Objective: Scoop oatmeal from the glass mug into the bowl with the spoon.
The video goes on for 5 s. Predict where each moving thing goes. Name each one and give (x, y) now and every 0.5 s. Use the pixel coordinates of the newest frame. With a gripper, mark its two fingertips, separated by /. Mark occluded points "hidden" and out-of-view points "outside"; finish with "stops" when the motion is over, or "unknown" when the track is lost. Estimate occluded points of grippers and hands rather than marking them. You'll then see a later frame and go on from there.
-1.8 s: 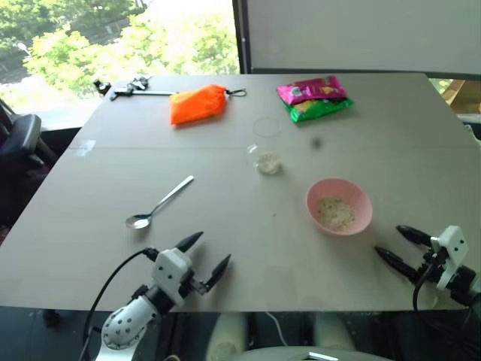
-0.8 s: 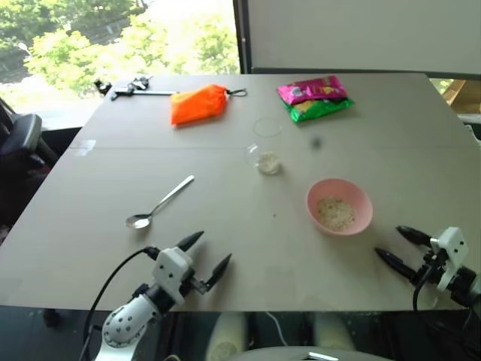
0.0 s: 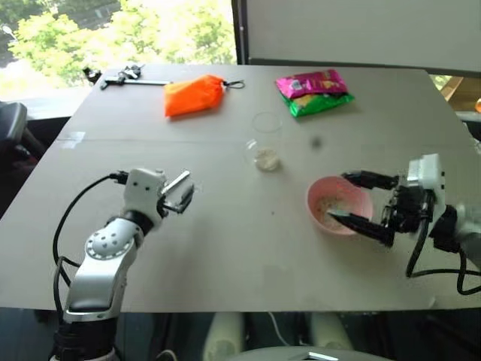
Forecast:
metal spoon: (154, 200) (153, 200) (145, 208) (141, 208) (198, 205) (255, 198) (257, 200) (255, 196) (282, 164) (305, 137) (310, 133)
glass mug: (265, 142) (265, 142) (255, 147) (254, 147) (262, 144) (259, 144) (257, 143) (258, 142) (259, 142) (261, 142) (263, 141)
left gripper: (163, 174)/(193, 185) (138, 195)/(168, 201) (138, 209)/(149, 212) (138, 213)/(142, 214) (195, 209)/(199, 211) (249, 202)/(252, 205) (251, 205)/(254, 208) (246, 203)/(255, 211) (223, 175)/(238, 184) (221, 153)/(238, 161) (229, 141)/(245, 149)
right gripper: (341, 174)/(327, 212) (310, 191)/(304, 239) (308, 189)/(301, 238) (307, 186)/(299, 235) (295, 188)/(280, 223) (272, 179)/(250, 186) (265, 169)/(255, 170) (266, 164)/(259, 165) (297, 129)/(292, 132) (323, 100)/(318, 103) (327, 96)/(323, 99)

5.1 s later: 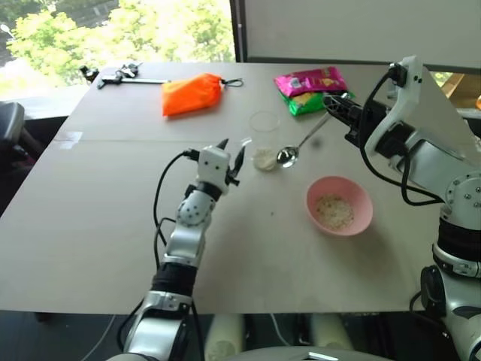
metal spoon: (310, 133) (311, 133) (313, 125) (300, 116) (286, 122) (281, 141) (287, 143) (295, 139) (296, 145) (294, 151) (297, 145)
glass mug: (263, 141) (259, 143) (260, 145) (262, 145) (267, 148) (274, 152) (278, 155) (280, 154) (284, 156) stops
left gripper: (228, 138)/(245, 146) (230, 138)/(239, 141) (234, 133)/(238, 136) (237, 132)/(240, 135) (244, 133)/(247, 136) (254, 137)/(257, 140) (258, 137)/(261, 140) (259, 137)/(262, 140) (263, 136)/(266, 139) stops
right gripper: (328, 96)/(323, 99) (328, 95)/(324, 99) (331, 86)/(326, 90) (314, 75)/(309, 79) (291, 85)/(286, 88) (277, 115)/(272, 119) (291, 115)/(286, 118) (309, 107)/(304, 110) (309, 111)/(304, 114) (303, 119)/(298, 122) (310, 113)/(305, 116)

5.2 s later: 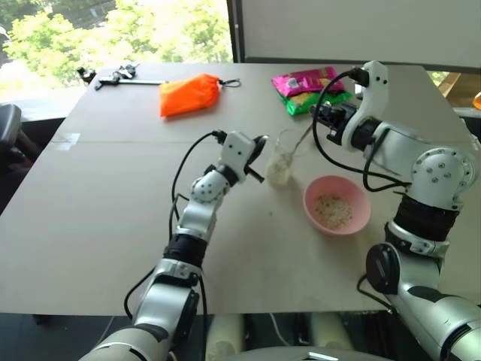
metal spoon: (300, 141) (304, 135) (309, 129) (313, 124) (317, 124) (319, 128) (318, 123) (344, 147) (375, 179) (375, 164) (360, 132)
left gripper: (265, 135)/(267, 139) (263, 136)/(265, 140) (261, 138)/(263, 141) (259, 139)/(262, 142) (259, 141)/(262, 144) (258, 143)/(261, 146) (258, 143)/(261, 146) (260, 143)/(263, 146) (262, 143)/(265, 146) stops
right gripper: (315, 107)/(310, 110) (321, 102)/(317, 105) (329, 96)/(324, 99) (337, 90)/(332, 94) (347, 94)/(343, 98) (351, 103)/(346, 107) (350, 100)/(346, 104) (376, 122)/(371, 126) (405, 153)/(401, 156) (404, 135)/(399, 138) (389, 99)/(384, 103)

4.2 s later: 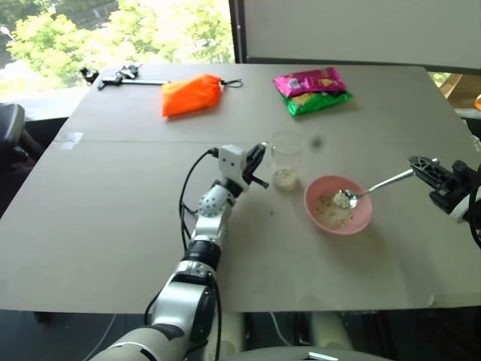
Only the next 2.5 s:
metal spoon: (384, 183) (369, 151) (353, 120) (325, 106) (301, 131) (276, 156)
glass mug: (285, 160) (285, 160) (286, 160) (287, 160) (277, 160) (267, 160)
left gripper: (263, 143)/(266, 146) (263, 143)/(267, 146) (264, 143)/(267, 146) (265, 143)/(268, 146) (249, 147)/(257, 152) (233, 151)/(247, 157)
right gripper: (413, 156)/(408, 159) (398, 120)/(393, 124) (383, 84)/(378, 89) (352, 68)/(346, 72) (370, 86)/(365, 92) (388, 105)/(384, 112)

